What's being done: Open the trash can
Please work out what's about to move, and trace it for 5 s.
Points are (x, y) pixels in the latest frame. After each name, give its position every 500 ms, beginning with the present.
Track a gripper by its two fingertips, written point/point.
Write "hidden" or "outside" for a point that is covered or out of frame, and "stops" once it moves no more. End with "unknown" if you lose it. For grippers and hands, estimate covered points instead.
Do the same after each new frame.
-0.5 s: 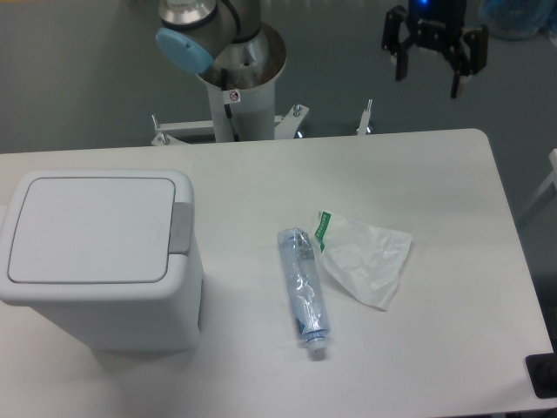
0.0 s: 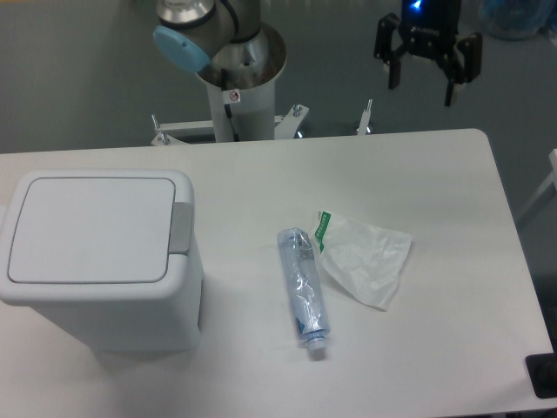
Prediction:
white trash can lid: (91, 230) (91, 230) (91, 230) (91, 230) (91, 230) (91, 230) (91, 230) (91, 230) (91, 230) (57, 216) (36, 211)
gripper: (450, 102)/(398, 86) (436, 107)/(378, 97) (382, 135)/(318, 130) (317, 183)/(252, 174) (277, 225)/(211, 214) (256, 239)/(191, 226) (252, 242)/(188, 229) (249, 245)/(185, 231) stops

